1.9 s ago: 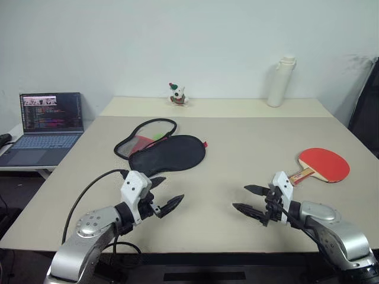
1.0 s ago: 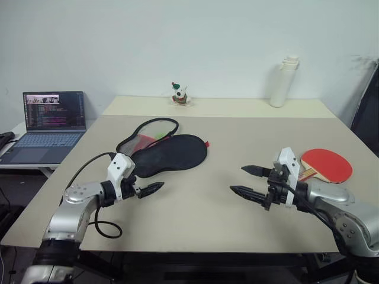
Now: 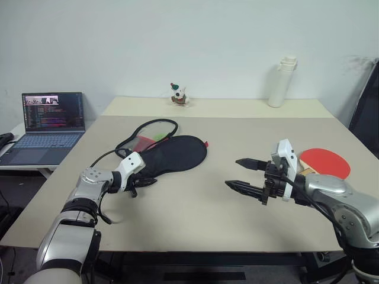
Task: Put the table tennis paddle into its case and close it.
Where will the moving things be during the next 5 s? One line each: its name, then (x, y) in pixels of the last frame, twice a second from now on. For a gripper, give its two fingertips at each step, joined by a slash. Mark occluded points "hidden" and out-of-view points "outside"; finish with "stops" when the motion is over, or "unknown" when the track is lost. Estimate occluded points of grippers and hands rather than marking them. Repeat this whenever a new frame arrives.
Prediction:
black and red paddle case: (161, 149) (172, 151) (198, 154) (202, 155) (202, 155) (200, 155) (200, 156) (209, 159) (216, 160) stops
green plush zipper charm: (160, 138) (165, 138) (179, 141) (180, 141) (181, 141) (178, 142) (178, 142) (185, 144) (190, 146) stops
left gripper: (152, 175)/(158, 180) (170, 175)/(174, 178) (208, 176)/(212, 179) (180, 167)/(187, 177) (163, 168)/(171, 178) (161, 167)/(169, 177) (165, 166)/(173, 177) (175, 168)/(183, 180) (182, 170)/(189, 183) (185, 171)/(191, 185) (194, 165)/(198, 179)
right gripper: (236, 161)/(224, 182) (236, 160)/(227, 183) (249, 162)/(240, 183) (250, 165)/(234, 175) (235, 175)/(218, 180) (216, 176)/(203, 180) (217, 176)/(214, 178) (237, 172)/(235, 175) (252, 168)/(251, 170) (287, 155)/(269, 155) (307, 165)/(287, 166)

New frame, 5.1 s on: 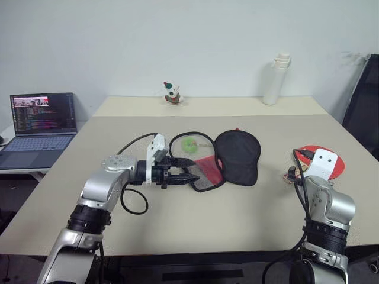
red table tennis paddle: (317, 164) (309, 158) (300, 150) (300, 154) (298, 164) (298, 164) (293, 162) (272, 149) (239, 146) (238, 148) (236, 149)
left gripper: (196, 163)/(200, 177) (198, 160)/(201, 175) (197, 160)/(201, 176) (198, 161)/(201, 176) (200, 162)/(203, 177) (201, 160)/(205, 175) (198, 162)/(203, 176) (189, 166)/(195, 180) (188, 168)/(194, 182) stops
right gripper: (310, 168)/(290, 169) (306, 166)/(293, 167) (302, 163)/(296, 164) (314, 173)/(308, 177) (314, 188)/(306, 192) (313, 177)/(296, 180) (304, 177)/(297, 179) (281, 166)/(274, 168) (248, 164)/(241, 166) (245, 165)/(238, 166) (242, 166)/(236, 167)

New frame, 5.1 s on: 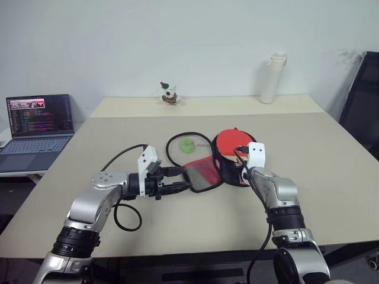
red table tennis paddle: (236, 150) (235, 151) (237, 151) (240, 151) (245, 151) (242, 151) (238, 152) (232, 153) (225, 155) (214, 165) (209, 190)
black and red paddle case: (212, 160) (212, 160) (214, 160) (222, 158) (239, 153) (241, 157) (238, 157) (232, 158) (225, 158) (215, 169) (209, 196)
green plush zipper charm: (187, 145) (187, 145) (189, 145) (189, 145) hidden hidden (190, 143) (186, 144) (183, 146) (180, 149) (180, 162)
left gripper: (187, 170)/(192, 185) (187, 170)/(192, 185) (174, 166)/(181, 173) (189, 156)/(192, 158) (221, 135)/(223, 137) (226, 136)/(229, 138) (191, 150)/(193, 152) (185, 159)/(187, 161) (179, 168)/(181, 171) (177, 185)/(178, 187) (179, 206)/(180, 208)
right gripper: (242, 166)/(235, 167) (244, 163)/(227, 163) (248, 149)/(230, 156) (266, 151)/(249, 161) (285, 152)/(268, 162) (293, 152)/(274, 159) (274, 153)/(257, 157) (257, 159)/(246, 162) (240, 164)/(235, 167) (224, 178)/(222, 181) (221, 206)/(219, 209)

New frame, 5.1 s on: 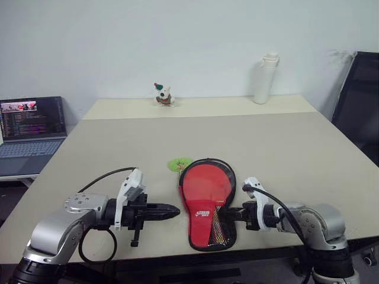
red table tennis paddle: (208, 195) (209, 195) (211, 195) (212, 195) (211, 195) (211, 195) (211, 195) (212, 195) (214, 195) stops
black and red paddle case: (208, 202) (210, 202) (212, 203) (212, 203) (212, 203) (211, 203) (211, 203) (213, 203) (216, 203) stops
left gripper: (179, 210)/(180, 212) (177, 198)/(178, 201) (175, 184)/(176, 186) (166, 159)/(178, 168) (174, 158)/(188, 168) (179, 160)/(188, 167) (183, 163)/(186, 165) (191, 156)/(193, 158) (207, 150)/(209, 152) (237, 158)/(239, 160) (243, 151)/(249, 161)
right gripper: (220, 211)/(219, 215) (230, 208)/(222, 215) (243, 203)/(226, 215) (240, 180)/(226, 194) (236, 172)/(222, 186) (225, 177)/(211, 191) (212, 185)/(199, 199) (213, 189)/(199, 202) (219, 192)/(204, 206) stops

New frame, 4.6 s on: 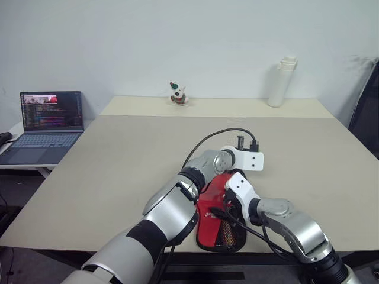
green plush zipper charm: hidden (242, 161) (241, 161) (239, 160) (238, 160) (238, 160) (244, 176) (260, 217) (269, 263) (256, 271) (252, 270)
left gripper: (242, 160)/(244, 162) (243, 148)/(251, 161) (237, 151)/(246, 168) (225, 163)/(233, 182) (216, 173)/(223, 193) (215, 173)/(223, 193) (217, 174)/(224, 194) (222, 176)/(229, 196) (226, 177)/(232, 197) (224, 177)/(231, 196) (221, 176)/(229, 196)
right gripper: (223, 195)/(208, 208) (221, 193)/(206, 207) (227, 183)/(211, 194) (238, 166)/(222, 174) (246, 154)/(231, 159) (242, 157)/(234, 160) (246, 175)/(242, 178) (261, 216)/(257, 220) (271, 264)/(267, 270) (269, 257)/(263, 271) (272, 225)/(267, 242)

